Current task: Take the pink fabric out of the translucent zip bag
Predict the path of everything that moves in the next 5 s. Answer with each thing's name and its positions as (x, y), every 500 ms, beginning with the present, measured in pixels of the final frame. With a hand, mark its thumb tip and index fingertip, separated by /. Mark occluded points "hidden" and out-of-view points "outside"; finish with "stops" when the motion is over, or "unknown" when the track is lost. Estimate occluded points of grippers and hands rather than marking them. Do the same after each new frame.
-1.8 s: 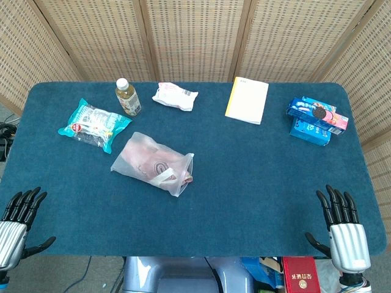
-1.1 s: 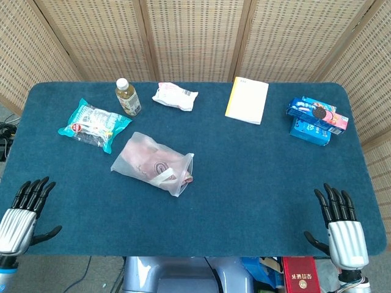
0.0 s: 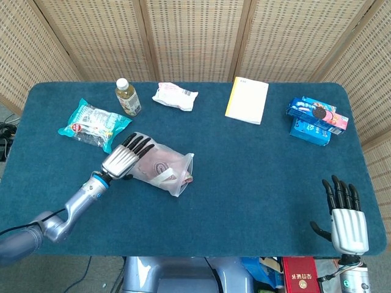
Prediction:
translucent zip bag: (155, 164) (154, 168) (159, 171) (175, 173) (196, 175) (210, 177) (215, 177) (216, 176) (215, 176) (214, 175) (211, 175)
pink floral fabric: (156, 163) (156, 168) (162, 170) (179, 173) (200, 175) (214, 178) (219, 178) (220, 177) (218, 177) (215, 177) (212, 176)
left robot hand: (132, 177)/(154, 145) (137, 178)/(151, 161) (141, 181)/(152, 166) (156, 186)/(167, 166) (177, 189)/(187, 168) (190, 192)/(200, 170) (195, 193)/(204, 170) (197, 191)/(208, 168) (198, 190)/(209, 168) (197, 190)/(209, 168) (194, 189)/(209, 167)
right robot hand: (311, 222)/(323, 180) (313, 223)/(325, 180) (304, 222)/(315, 178) (282, 212)/(287, 172) (263, 201)/(262, 164) (249, 193)/(247, 157) (239, 191)/(237, 159) (236, 195)/(233, 158) (236, 194)/(230, 158) (235, 190)/(228, 162) (233, 189)/(227, 164)

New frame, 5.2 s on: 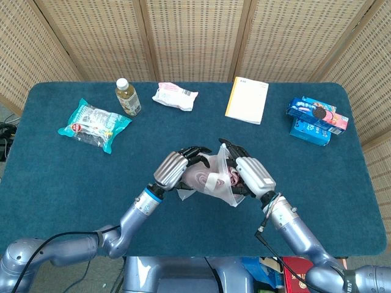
translucent zip bag: (210, 175) (193, 181) (199, 191) (201, 192) (202, 193) (202, 193) (201, 193) (188, 184) (134, 157) (86, 141) (90, 150)
pink floral fabric: (211, 175) (198, 183) (203, 191) (205, 192) (206, 193) (206, 193) (206, 192) (206, 185) (208, 166) (213, 166) (215, 170)
left robot hand: (192, 189)/(209, 167) (169, 189)/(184, 159) (156, 189)/(170, 157) (152, 181)/(174, 156) (176, 176)/(191, 163) (180, 171)/(186, 165) (177, 169)/(181, 165) (160, 161)/(164, 157) (98, 139)/(101, 133) (43, 136)/(44, 121) (51, 163)/(48, 120)
right robot hand: (232, 190)/(227, 165) (223, 198)/(223, 175) (223, 202)/(222, 182) (229, 203)/(227, 183) (230, 204)/(229, 184) (229, 204)/(228, 184) (230, 203)/(228, 182) (234, 196)/(231, 176) (253, 180)/(247, 162) (264, 178)/(260, 155) (271, 187)/(274, 141)

